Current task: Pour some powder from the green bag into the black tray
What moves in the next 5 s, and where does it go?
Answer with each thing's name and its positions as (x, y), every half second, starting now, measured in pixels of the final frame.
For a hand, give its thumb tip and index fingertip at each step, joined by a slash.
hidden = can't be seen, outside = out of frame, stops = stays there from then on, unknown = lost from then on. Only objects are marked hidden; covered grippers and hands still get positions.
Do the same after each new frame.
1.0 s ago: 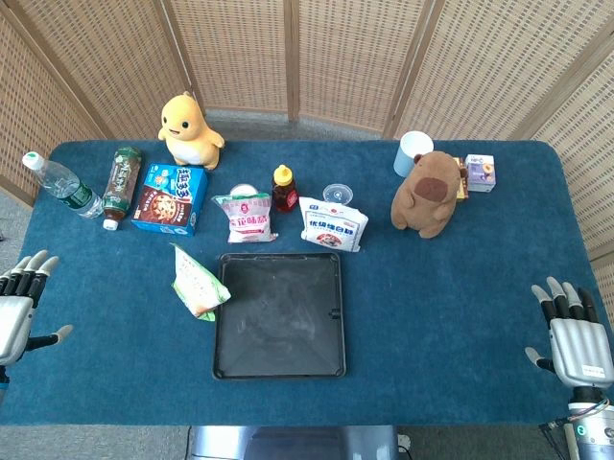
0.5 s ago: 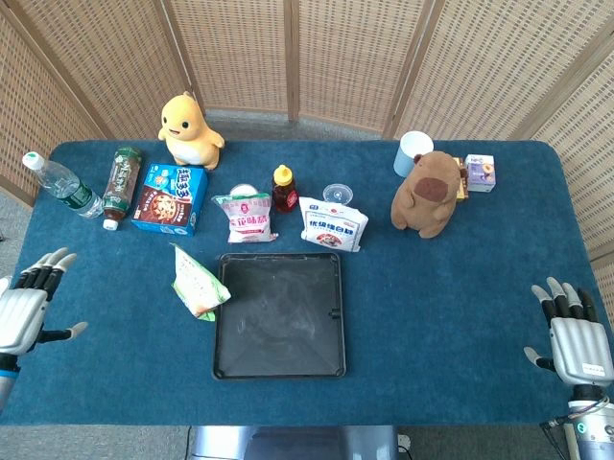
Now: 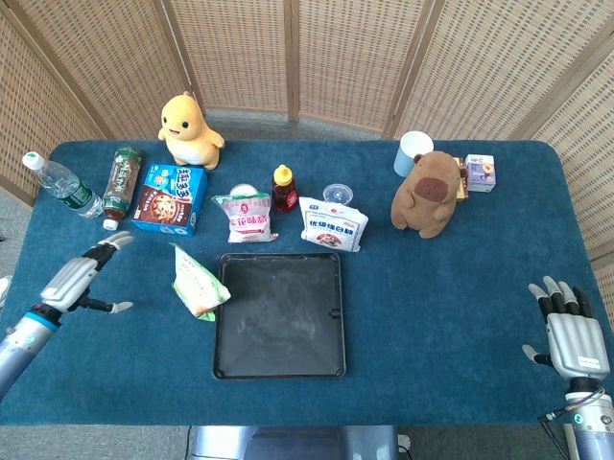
green and white starch bag: (198, 285) (198, 285) (199, 283) (202, 280) (199, 272) (201, 271) (215, 268) (231, 275) (236, 282) (240, 286) (229, 301)
left robot hand: (131, 304)/(132, 238) (163, 305)/(171, 241) (181, 305)/(189, 250) (189, 300)/(193, 263) (188, 291)/(191, 262) (190, 287)/(195, 258) (200, 279)/(210, 258) (217, 275)/(231, 263) (215, 260)/(235, 271) (218, 259)/(240, 269) (226, 277)/(243, 266)

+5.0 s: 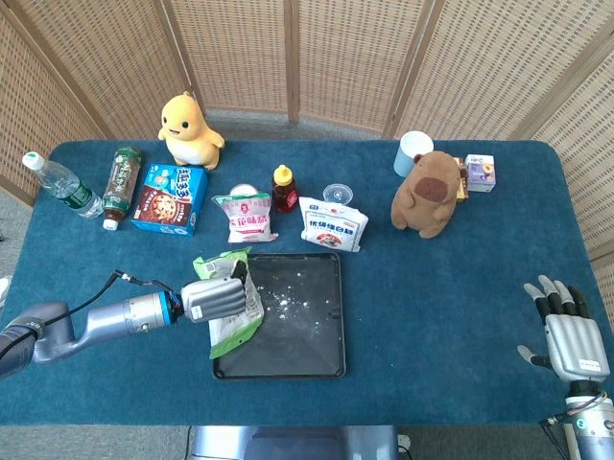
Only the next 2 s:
green and white starch bag: (229, 301) (224, 282) (196, 268) (200, 282) (214, 303)
left robot hand: (226, 277)/(243, 266) (202, 263)/(211, 249) (178, 277)/(183, 253) (186, 299)/(184, 242) (175, 305)/(166, 242)

